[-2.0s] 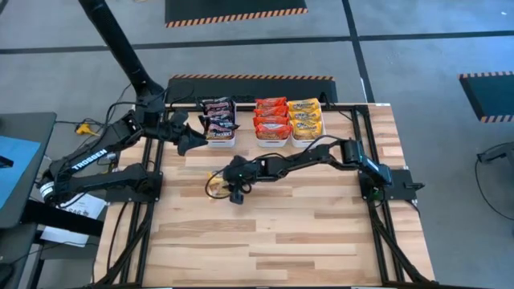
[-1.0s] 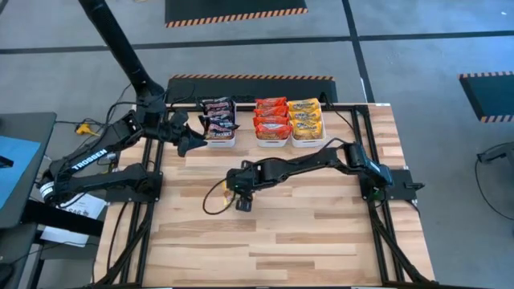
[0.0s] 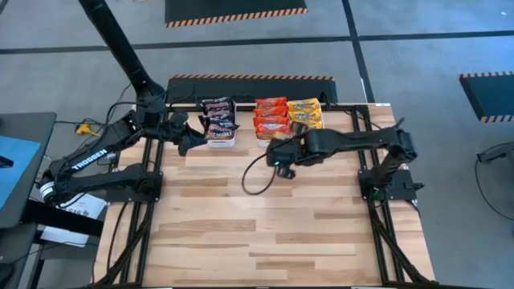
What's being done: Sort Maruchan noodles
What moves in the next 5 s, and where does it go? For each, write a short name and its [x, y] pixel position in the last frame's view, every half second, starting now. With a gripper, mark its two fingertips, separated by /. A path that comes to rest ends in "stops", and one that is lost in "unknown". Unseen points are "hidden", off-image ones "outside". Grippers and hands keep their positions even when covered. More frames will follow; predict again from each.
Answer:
yellow Maruchan noodle packet: [286, 148] [305, 131] [305, 127] [305, 126] [306, 125] [307, 125] [308, 126] [309, 127] stops
robot's left gripper: [205, 136]/[207, 141] [205, 132]/[207, 136] [203, 125]/[207, 129] [202, 124]/[206, 127] stops
robot's right gripper: [282, 147]/[282, 147] [309, 133]/[309, 133] [309, 127]/[309, 127] [308, 131]/[308, 128] [309, 134]/[309, 131] [310, 139]/[310, 136] [309, 139]/[309, 138] [308, 128]/[308, 128] [306, 138]/[306, 138] [306, 132]/[307, 131] [310, 129]/[310, 128]

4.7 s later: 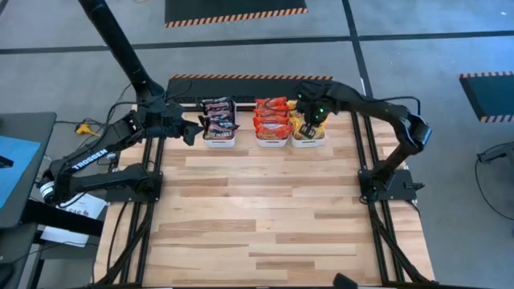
robot's left gripper: [199, 124]/[203, 127] [199, 125]/[204, 128] [202, 130]/[205, 135] [201, 145]/[203, 153] [202, 162]/[201, 170] [204, 165]/[204, 172] stops
robot's right gripper: [308, 123]/[309, 123] [309, 127]/[309, 127] [308, 111]/[308, 110] [311, 108]/[312, 107] [309, 118]/[310, 118] [310, 123]/[310, 122] [341, 110]/[341, 109] [337, 143]/[337, 143] [330, 158]/[330, 157] [321, 165]/[321, 164] [319, 168]/[319, 167]

